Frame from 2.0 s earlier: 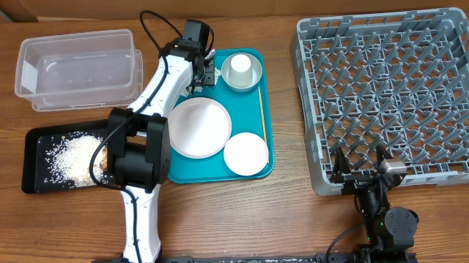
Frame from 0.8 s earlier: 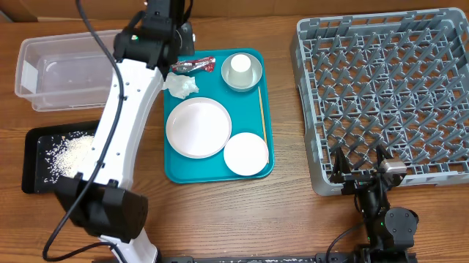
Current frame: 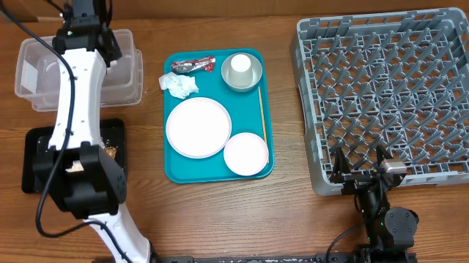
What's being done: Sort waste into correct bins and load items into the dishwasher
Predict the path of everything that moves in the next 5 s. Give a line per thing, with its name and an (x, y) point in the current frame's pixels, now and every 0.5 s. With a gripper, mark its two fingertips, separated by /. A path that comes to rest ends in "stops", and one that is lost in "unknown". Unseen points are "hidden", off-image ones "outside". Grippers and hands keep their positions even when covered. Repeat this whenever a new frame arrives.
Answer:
crumpled white napkin: (179, 85) (179, 85) (179, 85) (179, 85) (179, 85) (179, 85) (179, 85) hidden hidden hidden (52, 89)
robot's left gripper: (82, 58)/(102, 52) (105, 54)/(143, 44) (179, 71)/(213, 69) (173, 89)/(206, 85) (177, 91)/(203, 87) (181, 88)/(199, 85) (182, 90)/(199, 87) (190, 91)/(190, 91) (171, 58)/(171, 58) (102, 44)/(104, 43) (67, 65)/(99, 45)

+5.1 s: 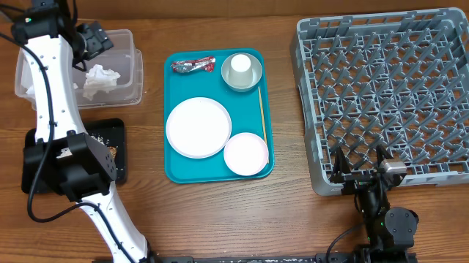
red foil wrapper: (193, 65) (193, 65) (193, 65) (193, 65) (194, 70) (198, 72) (160, 35) (98, 64) (97, 69) (96, 73) (95, 77)
robot's left gripper: (77, 64)/(109, 45) (143, 45)/(178, 38) (178, 63)/(205, 42) (185, 79)/(205, 54) (191, 71)/(198, 62) (200, 66)/(200, 65) (151, 26)/(151, 26) (95, 57)/(100, 52) (80, 69)/(96, 49) (99, 60)/(121, 42) (62, 83)/(102, 55)

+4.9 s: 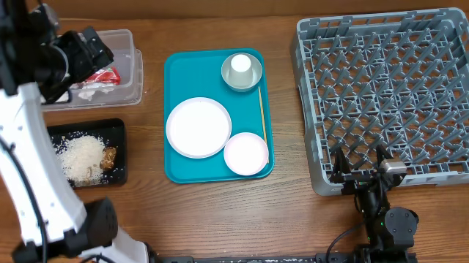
robot's left gripper: (72, 80)/(110, 53) (42, 93)/(84, 63) (22, 99)/(65, 67) stops
robot's right gripper: (339, 149)/(374, 149) (339, 149)/(374, 149) (336, 148)/(370, 144) (320, 183)/(317, 164) (332, 179)/(332, 166) (328, 131)/(353, 139) (238, 159)/(279, 153) (206, 159)/(244, 153) (211, 151)/(238, 148) (218, 162)/(243, 158) (228, 165)/(240, 163)

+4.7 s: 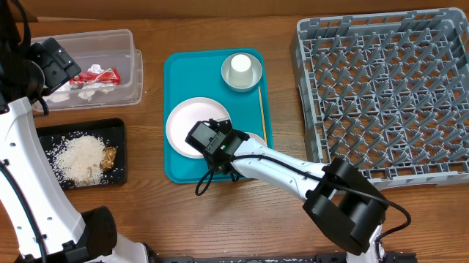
small pink bowl: (246, 154) (248, 153) (262, 144) (325, 102) (388, 60) (380, 33) (356, 32) (354, 42) (362, 47) (380, 48) (382, 59)
robot's right gripper: (222, 163)/(238, 160) (231, 163)/(237, 162) (232, 157)/(233, 157) (309, 83)/(309, 83) (418, 49)/(418, 50) (375, 28)/(375, 28) (354, 26)/(354, 26) (353, 34)/(353, 34) (356, 39)/(356, 39) (368, 46)/(368, 47) (400, 53)/(410, 68)

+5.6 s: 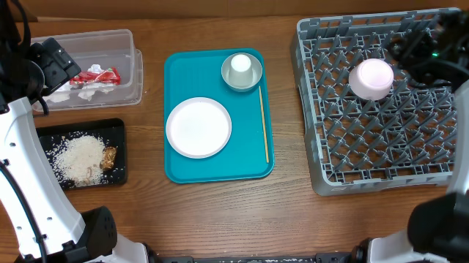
white cup: (240, 69) (240, 69) (240, 69) (240, 69) (240, 69) (240, 69) hidden hidden hidden hidden (439, 70)
robot's right gripper: (381, 48)/(393, 62) (241, 66)/(275, 68) (228, 72)/(261, 73) (225, 69)/(256, 70) (227, 72)/(256, 74) (228, 67)/(256, 69) (230, 68)/(254, 69) (235, 68)/(254, 69) (289, 10)/(312, 16) (452, 26)/outside (438, 59)/(456, 75)

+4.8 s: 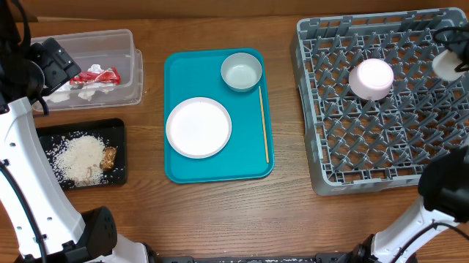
white cup: (449, 65) (425, 77) (418, 80) (413, 81) stops
robot's right gripper: (454, 49)/outside (429, 61)/(447, 77) (424, 65)/(447, 84) (412, 46)/(417, 50) (444, 50)/(444, 50) (429, 67)/(430, 68) (419, 70)/(420, 70) (424, 63)/(424, 64) (423, 75)/(423, 75) (423, 47)/(435, 55) (277, 28)/(308, 33)

